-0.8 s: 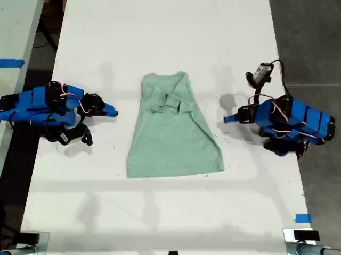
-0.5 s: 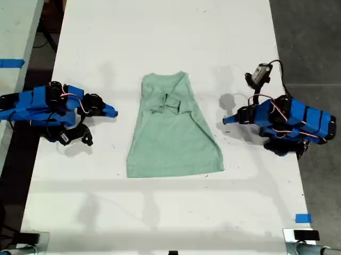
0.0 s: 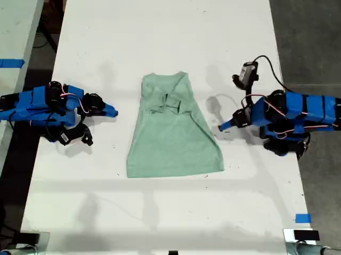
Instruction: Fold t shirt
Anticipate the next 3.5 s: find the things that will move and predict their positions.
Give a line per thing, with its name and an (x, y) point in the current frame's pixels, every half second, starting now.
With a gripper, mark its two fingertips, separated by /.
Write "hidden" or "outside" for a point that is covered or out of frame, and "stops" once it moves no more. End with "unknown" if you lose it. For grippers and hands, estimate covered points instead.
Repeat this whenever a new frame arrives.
robot's right gripper: (229, 125)/(223, 127) (224, 142)/(217, 146) (218, 144)/(215, 146) (218, 141)/(218, 142) (183, 148)/(177, 151) (198, 137)/(190, 142) (228, 130)/(221, 132) (227, 129)/(221, 130)

